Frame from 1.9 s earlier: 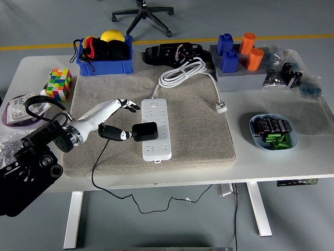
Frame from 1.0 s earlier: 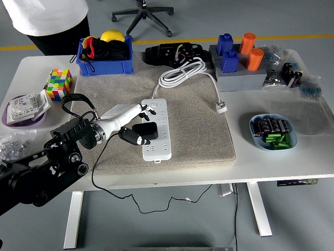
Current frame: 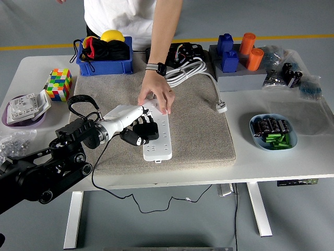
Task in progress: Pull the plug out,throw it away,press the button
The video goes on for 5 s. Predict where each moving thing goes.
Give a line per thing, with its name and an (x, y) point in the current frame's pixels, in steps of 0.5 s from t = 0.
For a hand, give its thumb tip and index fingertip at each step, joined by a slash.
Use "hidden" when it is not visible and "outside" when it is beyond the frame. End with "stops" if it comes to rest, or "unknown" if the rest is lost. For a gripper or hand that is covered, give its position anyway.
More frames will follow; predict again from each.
black power adapter plug: (146, 131) (150, 125) (135, 121) (125, 121) (117, 122) stops
white power strip: (157, 130) (157, 130) (157, 130) (157, 130) (157, 130) (157, 130) (156, 131) (155, 134) (155, 137) stops
white and black robot hand: (147, 142)/(152, 122) (151, 136)/(156, 117) (137, 130)/(140, 112) (127, 130)/(129, 112) (123, 131)/(127, 107) (136, 120)/(143, 95) (147, 103)/(154, 97) (147, 104)/(154, 104) (147, 108)/(153, 111) (148, 108)/(154, 113) (150, 107)/(156, 111)
human hand on the left: (65, 1)/(61, 3) (70, 7)/(68, 10) (74, 12)/(71, 15) (76, 15)/(74, 19) (77, 20)/(74, 23) (77, 21)/(75, 25) (77, 23)/(75, 27) (77, 24)/(75, 28) stops
human hand with watch on the right: (140, 105)/(164, 113) (141, 101)/(164, 113) (145, 98)/(167, 109) (149, 97)/(168, 106) (151, 98)/(168, 106) (151, 98)/(168, 106) (152, 98)/(168, 107) (153, 101)/(169, 110) (152, 103)/(169, 112) stops

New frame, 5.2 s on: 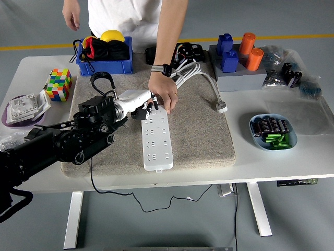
white and black robot hand: (151, 105)/(157, 109) (130, 89)/(138, 93) (96, 91)/(91, 75) (75, 85)/(66, 76) (64, 87)/(57, 81) (65, 90)/(58, 83) (65, 89)/(58, 82) (64, 87)/(58, 81) (62, 86)/(56, 79) stops
human hand on the left: (78, 26)/(76, 30) (79, 26)/(77, 30) (81, 27)/(80, 33) (53, 20)/(49, 23) (11, 5)/(4, 5) outside outside outside outside outside outside
human hand with watch on the right: (151, 104)/(169, 113) (149, 107)/(169, 115) (154, 86)/(168, 98) outside outside outside outside outside outside outside outside

